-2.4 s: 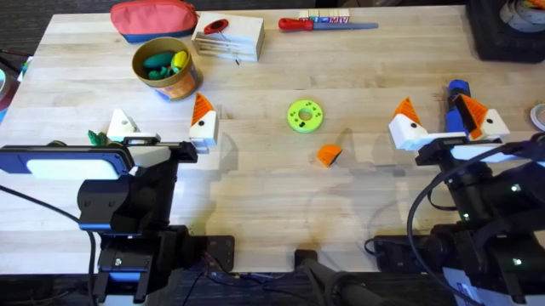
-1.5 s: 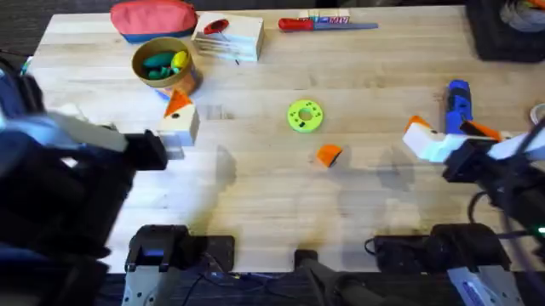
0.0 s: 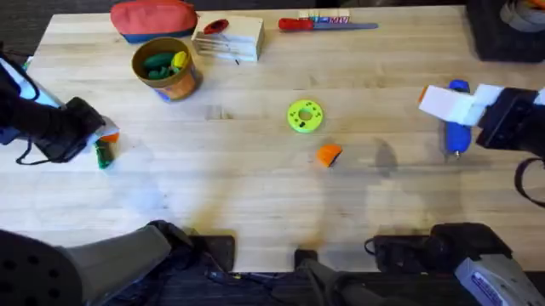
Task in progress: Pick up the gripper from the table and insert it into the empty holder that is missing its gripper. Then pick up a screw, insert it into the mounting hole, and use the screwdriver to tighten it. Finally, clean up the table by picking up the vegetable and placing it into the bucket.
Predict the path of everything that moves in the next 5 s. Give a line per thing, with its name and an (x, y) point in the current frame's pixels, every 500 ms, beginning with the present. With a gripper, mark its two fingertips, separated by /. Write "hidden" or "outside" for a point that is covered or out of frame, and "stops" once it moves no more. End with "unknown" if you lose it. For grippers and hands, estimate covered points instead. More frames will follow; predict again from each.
left gripper: (90, 122)/(118, 136) (179, 82)/(197, 77) (225, 79)/(248, 74) (232, 55)/(278, 56) (207, 73)/(281, 99) (208, 103)/(281, 135) (210, 108)/(282, 139) (211, 108)/(282, 140) (217, 111)/(285, 147) (232, 119)/(294, 165) (241, 123)/(300, 176)
right gripper: (421, 97)/(456, 105) (419, 102)/(455, 110) (413, 136)/(447, 141) (410, 150)/(445, 153) (410, 150)/(445, 153) (410, 150)/(445, 153) (410, 150)/(445, 153) (411, 137)/(445, 142) (393, 133)/(428, 139) (348, 147)/(383, 149) (321, 154)/(353, 154)

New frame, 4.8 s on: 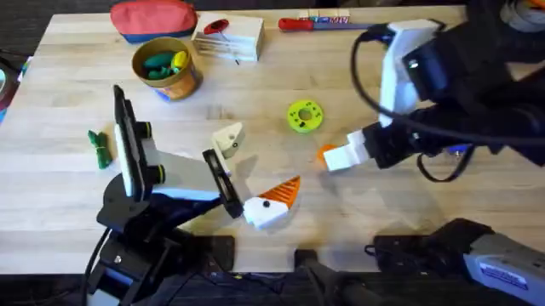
orange gripper finger: (330, 155) (330, 152) (331, 149) (319, 146) (290, 141) (266, 138) (257, 140) (252, 141) (246, 139) (241, 135) (241, 136)
left gripper: (241, 123)/(300, 176) (241, 123)/(300, 176) (241, 123)/(300, 176) (241, 123)/(301, 176) (241, 123)/(301, 176) (240, 122)/(300, 175) (240, 121)/(299, 173) (240, 122)/(299, 173) (240, 122)/(299, 173) (234, 120)/(295, 164) (235, 120)/(296, 164)
right gripper: (320, 156)/(356, 156) (323, 152)/(349, 153) (326, 149)/(342, 150) (318, 143)/(327, 147) (293, 134)/(300, 143) (273, 127)/(279, 141) (264, 127)/(271, 142) (258, 128)/(265, 143) (250, 127)/(256, 141) (242, 123)/(250, 138) (240, 123)/(249, 139)

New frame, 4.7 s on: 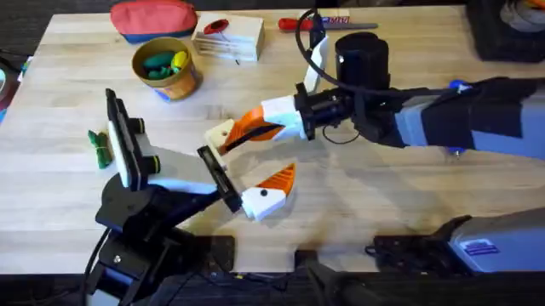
left gripper: (232, 119)/(294, 162) (236, 120)/(297, 166) (258, 127)/(298, 170) (272, 132)/(299, 173) stops
right gripper: (241, 122)/(249, 138) (239, 124)/(249, 139) (242, 118)/(257, 136) (263, 82)/(273, 104) (299, 69)/(319, 83) (317, 71)/(342, 78) (308, 94)/(329, 96) (299, 118)/(317, 115) (297, 127)/(310, 122) (298, 126)/(308, 122) (303, 120)/(308, 118)

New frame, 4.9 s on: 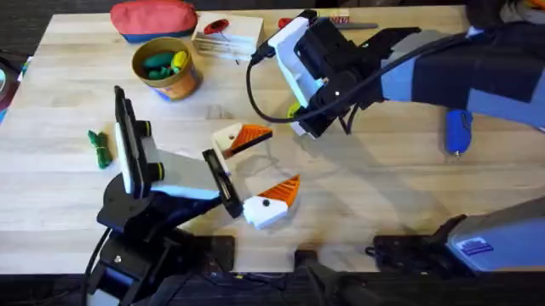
orange gripper finger: (246, 139) (246, 139) (246, 139) (246, 139) (246, 139) (246, 139) (246, 139) (246, 139) (246, 139) (246, 139) (253, 148)
small black screw: hidden hidden hidden hidden hidden hidden hidden (232, 136) (232, 136) (232, 136) (237, 147)
left gripper: (272, 133)/(300, 174) (272, 133)/(300, 174) (272, 133)/(300, 174) (272, 133)/(300, 174) (272, 133)/(300, 174) (272, 133)/(300, 174) (272, 133)/(300, 174) (272, 133)/(300, 174) (272, 133)/(300, 174) (272, 133)/(300, 174) (279, 142)/(293, 163)
right gripper: (301, 125)/(306, 122) (311, 102)/(316, 100) (302, 87)/(307, 86) (275, 103)/(280, 102) (248, 119)/(253, 118) (231, 131)/(236, 130) (227, 136)/(239, 131) (218, 121)/(248, 107) (289, 97)/(322, 83) (338, 127)/(366, 105) (323, 164)/(345, 130)

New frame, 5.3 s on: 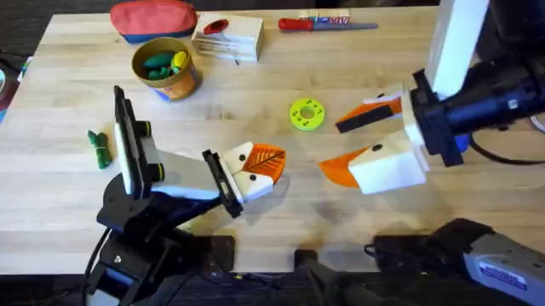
blue electric screwdriver: (458, 117) (458, 117) (458, 117) (458, 117) (458, 117) (457, 118) (454, 117) (457, 108) (474, 74) (481, 41) (424, 44)
right gripper: (318, 164)/(337, 128) (393, 100)/(433, 92) (427, 81)/(475, 84) (433, 92)/(482, 95) (432, 103)/(481, 105) (428, 107)/(471, 108) (437, 103)/(466, 106) (446, 90)/(471, 98) (469, 46)/(497, 56) (485, 2)/(516, 12) outside

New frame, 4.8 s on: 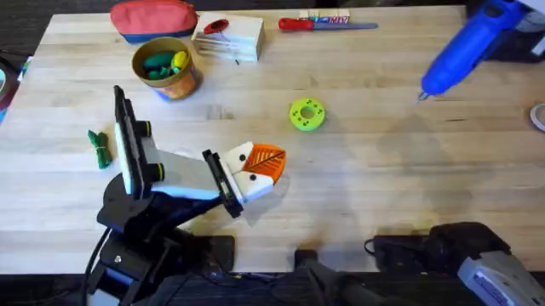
blue electric screwdriver: (472, 40) (352, 50) (268, 61) (248, 68) (245, 69) (245, 70) (246, 68) (293, 41) (361, 10) (351, 71) (353, 68)
right gripper: outside outside (255, 41)/(291, 14) (229, 69)/(264, 35) (225, 73)/(260, 38) (224, 74)/(259, 41) (225, 72)/(260, 38) (272, 47)/(307, 20) (346, 25)/(378, 0) (345, 87)/(349, 55) (339, 100)/(349, 40)

